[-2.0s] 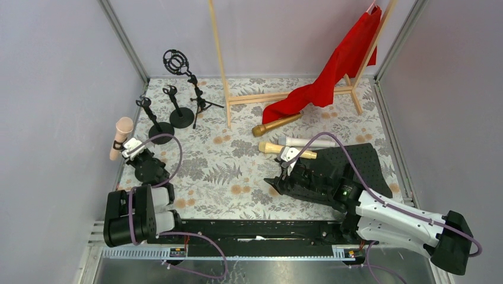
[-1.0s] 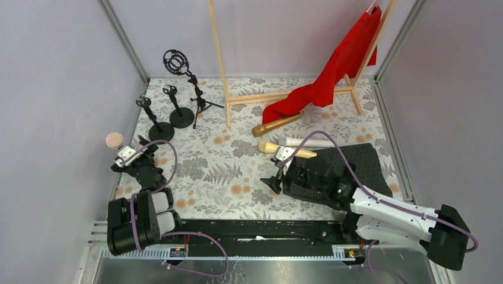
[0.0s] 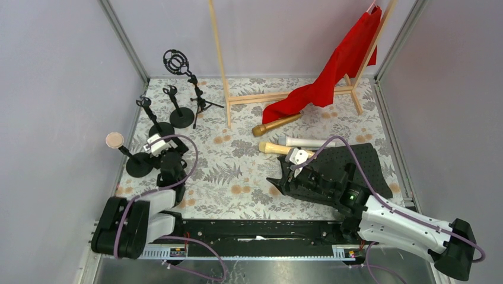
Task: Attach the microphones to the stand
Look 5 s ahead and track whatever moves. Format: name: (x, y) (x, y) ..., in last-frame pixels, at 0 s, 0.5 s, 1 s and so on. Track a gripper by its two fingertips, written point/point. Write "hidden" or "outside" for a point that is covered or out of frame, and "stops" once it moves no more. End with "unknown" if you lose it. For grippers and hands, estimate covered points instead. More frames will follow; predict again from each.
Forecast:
black round-base microphone stand: (156, 123) (156, 123) (156, 123) (157, 123) (158, 123) (169, 128) (185, 135) (209, 149) (212, 153) (217, 156) (222, 158)
robot's left gripper: (155, 150)/(174, 138) (150, 132)/(169, 119) (146, 121)/(165, 109) (141, 115)/(156, 104) (145, 111)/(151, 107) (149, 119)/(154, 116) (171, 121)/(177, 119) (204, 133)/(209, 132) (206, 136)/(211, 136) (214, 139)/(218, 140) (220, 140)/(224, 142)
robot's right gripper: (266, 178)/(277, 158) (267, 178)/(277, 158) (265, 179)/(275, 160) (264, 179)/(274, 160) (264, 179)/(274, 160) (265, 177)/(275, 158) (271, 165)/(286, 149) (275, 167)/(285, 150) (272, 156)/(277, 139) (275, 160)/(280, 146) (272, 155)/(275, 149)

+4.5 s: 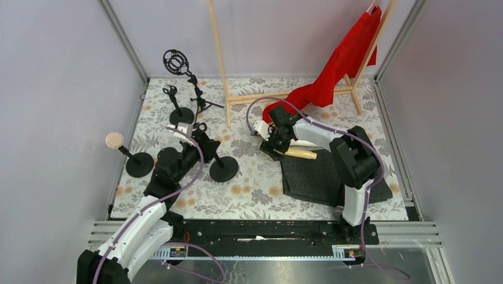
black round-base microphone stand: (217, 156) (222, 158) (230, 162) (239, 166) (241, 154) (241, 151) (241, 151) (241, 151) (241, 152) (241, 153) (244, 159)
cream yellow microphone: (286, 151) (281, 153) (281, 141) (285, 147) (290, 150) (292, 152) (293, 155) (293, 157) (293, 159) (294, 156) (293, 149)
robot's left gripper: (214, 139)/(219, 140) (222, 141)/(226, 143) (232, 145)/(236, 148) (242, 151)/(246, 154) (241, 137)/(247, 138) (235, 132)/(256, 136) (231, 148)/(248, 159) (235, 133)/(247, 147) (242, 130)/(248, 145) (245, 135)/(247, 143) (248, 139)/(250, 144)
robot's right gripper: (275, 160)/(280, 147) (270, 155)/(273, 148) (269, 138)/(274, 131) (275, 145)/(281, 138) (279, 146)/(285, 139) (281, 149)/(286, 142) (282, 151)/(287, 145) (282, 153)/(287, 146) (282, 156)/(287, 149) (281, 157)/(287, 150) (283, 145)/(289, 138)

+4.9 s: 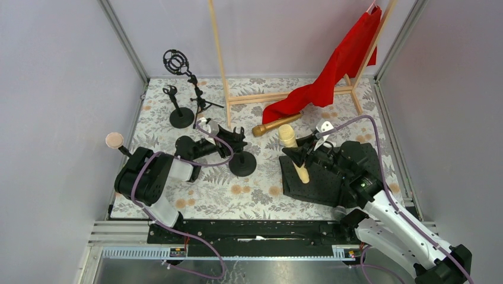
black round-base microphone stand: (242, 155) (253, 172) (253, 176) (254, 178) (255, 179) (255, 180) (251, 186) (249, 185) stops
cream yellow microphone: (294, 152) (290, 137) (282, 126) (270, 127) (257, 128) (244, 129) (248, 143) (247, 150) (247, 154) (247, 151) (246, 148)
robot's left gripper: (246, 137)/(248, 142) (255, 150)/(256, 153) (254, 153)/(257, 156) (255, 154)/(258, 156) (254, 152)/(257, 154) (253, 154)/(256, 155) (251, 160)/(254, 162) (250, 157)/(253, 160) (250, 160)/(253, 164) (250, 163)/(253, 167) (252, 167)/(255, 171)
robot's right gripper: (283, 148)/(289, 141) (281, 135)/(286, 127) (272, 129)/(277, 118) (252, 125)/(254, 112) (236, 134)/(238, 122) (234, 136)/(236, 123) (237, 149)/(239, 137) (236, 151)/(239, 139) (236, 156)/(239, 144) stops

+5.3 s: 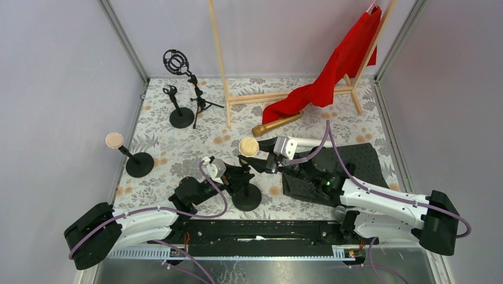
cream yellow microphone: (248, 147) (249, 150) (247, 151) (245, 152) (243, 153) (242, 154) (240, 153) stops

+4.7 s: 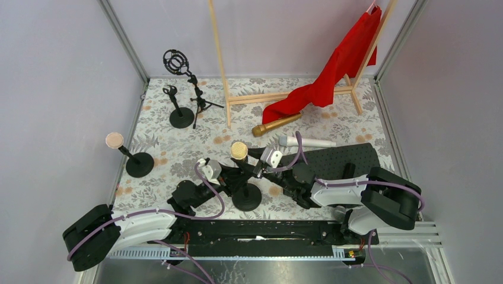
black round-base microphone stand: (247, 187) (247, 187) (247, 187) (247, 187) (247, 187) (247, 187) (247, 187) (247, 187) (241, 182) (221, 164) (196, 142)
cream yellow microphone: (239, 151) (239, 151) (241, 153) (241, 153) (240, 153) (240, 156) (243, 165) (244, 164) (240, 156) (217, 136) (188, 112)
robot's left gripper: (248, 169)/(251, 173) (248, 169)/(251, 173) (249, 170)/(252, 175) (249, 170)/(252, 174) (249, 170)/(252, 174) (249, 170)/(252, 174) (249, 168)/(252, 172) (249, 168)/(252, 172) (243, 161)/(247, 165) (222, 142)/(227, 144) (188, 120)/(193, 119)
robot's right gripper: (232, 159)/(237, 150) (232, 160)/(237, 151) (235, 161)/(240, 151) (236, 167)/(243, 151) (237, 164)/(244, 147) (232, 161)/(237, 148) (237, 171)/(240, 158) (239, 176)/(245, 153) (261, 175)/(273, 155) (268, 192)/(284, 179) (270, 198)/(288, 187)

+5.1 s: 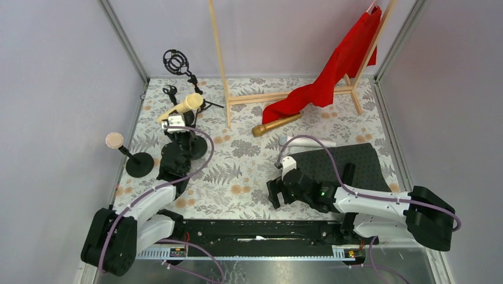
black round-base microphone stand: (191, 137) (174, 131) (166, 131) (157, 130) (149, 129) stops
cream yellow microphone: (182, 107) (163, 104) (153, 104) (143, 103) (134, 102) stops
robot's left gripper: (181, 117)/(187, 116) (159, 115)/(165, 113) (152, 117)/(158, 115) (145, 111)/(150, 109) (135, 110)/(140, 108) (130, 112)/(144, 105) (133, 120)/(149, 112) (144, 127)/(161, 119) (182, 118)/(199, 113) (181, 110)/(198, 105) (172, 102)/(186, 97)
robot's right gripper: (269, 198)/(287, 187) (266, 198)/(284, 187) (262, 197)/(280, 185) (260, 196)/(277, 184) (259, 195)/(275, 183) (258, 196)/(275, 183) (259, 196)/(275, 183) (261, 192)/(278, 179) (263, 185)/(281, 172) (269, 183)/(288, 171) (270, 185)/(288, 173)

